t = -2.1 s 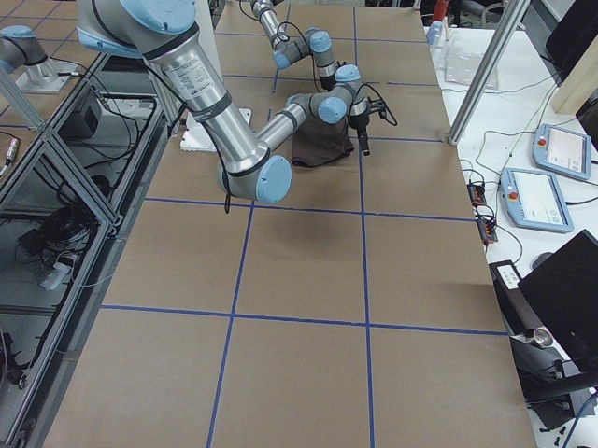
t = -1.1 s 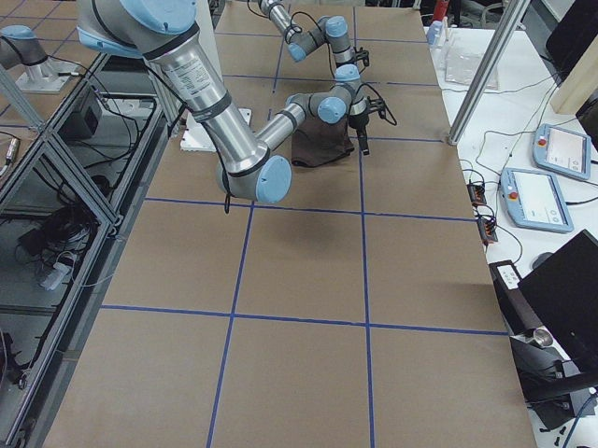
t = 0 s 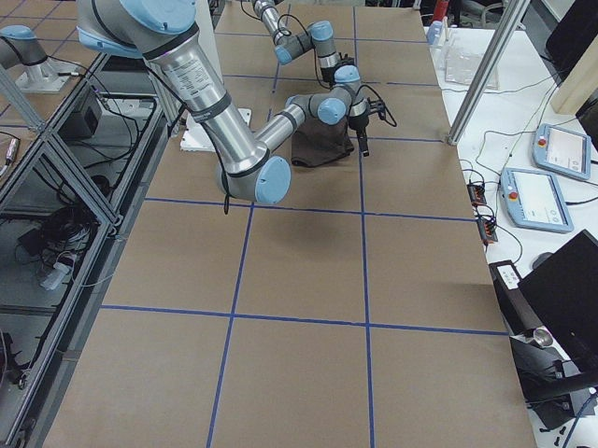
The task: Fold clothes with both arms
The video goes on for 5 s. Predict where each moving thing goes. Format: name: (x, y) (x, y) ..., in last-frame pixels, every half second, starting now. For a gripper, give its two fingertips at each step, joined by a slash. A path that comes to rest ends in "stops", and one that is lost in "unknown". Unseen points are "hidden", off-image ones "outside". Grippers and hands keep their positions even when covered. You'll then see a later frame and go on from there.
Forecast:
robot's left gripper: (337, 105)/(338, 110) (337, 107)/(338, 113) (334, 110)/(335, 116) (333, 114)/(333, 116) (333, 115)/(333, 115) (346, 110)/(346, 110) (354, 112)/(354, 113) (355, 98)/(355, 105) (353, 86)/(351, 95) stops
robot's right gripper: (364, 142)/(366, 156) (364, 142)/(366, 156) (364, 142)/(366, 156) (364, 142)/(366, 156) (364, 142)/(366, 156) (364, 142)/(366, 156) (364, 142)/(366, 156) (360, 136)/(361, 151) (350, 135)/(349, 149) (353, 137)/(351, 149) (355, 140)/(353, 150)

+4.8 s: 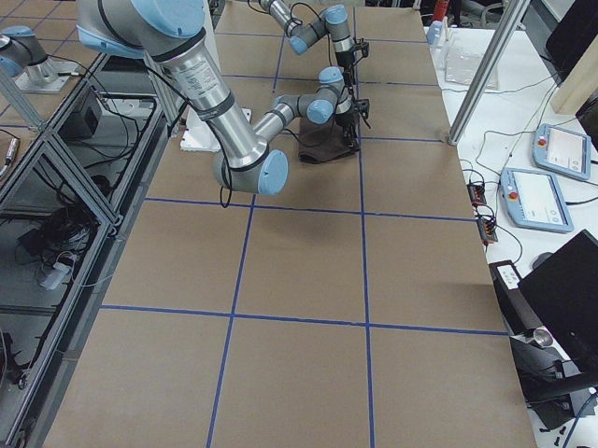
robot's left gripper: (353, 86)/(351, 95) (353, 86)/(351, 94) (353, 86)/(351, 94) (353, 86)/(351, 94) (353, 86)/(351, 94) (349, 79)/(347, 87) (335, 45)/(330, 55) (339, 6)/(335, 16) outside outside outside
robot's right gripper: (354, 138)/(353, 149) (355, 142)/(354, 151) (355, 147)/(355, 148) (359, 151)/(359, 151) (363, 150)/(363, 150) (364, 142)/(363, 151) (364, 149)/(368, 166) (362, 198)/(369, 221) (333, 263)/(341, 291) (314, 282)/(319, 313) (313, 284)/(317, 316)

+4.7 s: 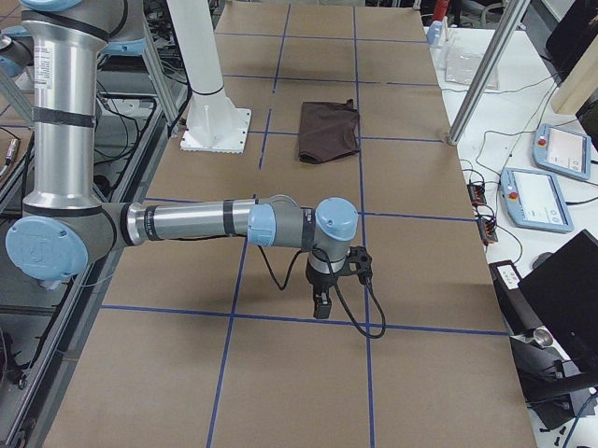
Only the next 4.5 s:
robot's right gripper: (313, 284)/(317, 315) (313, 285)/(317, 316) (312, 287)/(315, 319) (309, 289)/(312, 321) (308, 290)/(311, 322) (308, 290)/(311, 322) (304, 292)/(307, 324) (301, 293)/(302, 326) stops

